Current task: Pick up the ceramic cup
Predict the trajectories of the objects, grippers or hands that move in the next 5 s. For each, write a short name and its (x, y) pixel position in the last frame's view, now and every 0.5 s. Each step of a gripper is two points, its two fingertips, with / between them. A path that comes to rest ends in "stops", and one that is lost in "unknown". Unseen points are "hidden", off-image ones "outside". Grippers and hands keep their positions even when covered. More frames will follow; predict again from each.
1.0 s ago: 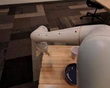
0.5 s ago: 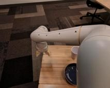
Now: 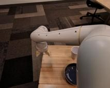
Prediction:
robot's right gripper: (38, 58)/(49, 56) (38, 58)/(49, 56) (38, 58)/(49, 56) (38, 58)/(49, 56) (38, 58)/(49, 56) (38, 58)/(49, 56) (42, 56)/(53, 55) (52, 54)/(64, 53) (57, 52)/(68, 52) (59, 51)/(70, 51) (66, 51)/(76, 50)

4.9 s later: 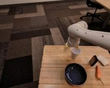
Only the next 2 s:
white ceramic cup: (76, 53) (76, 53) (76, 52) (75, 49) (74, 47)
robot's right gripper: (65, 51)/(75, 50) (67, 53)/(76, 52) (70, 53)/(72, 52) (70, 49)/(71, 48) (69, 46)/(70, 46)

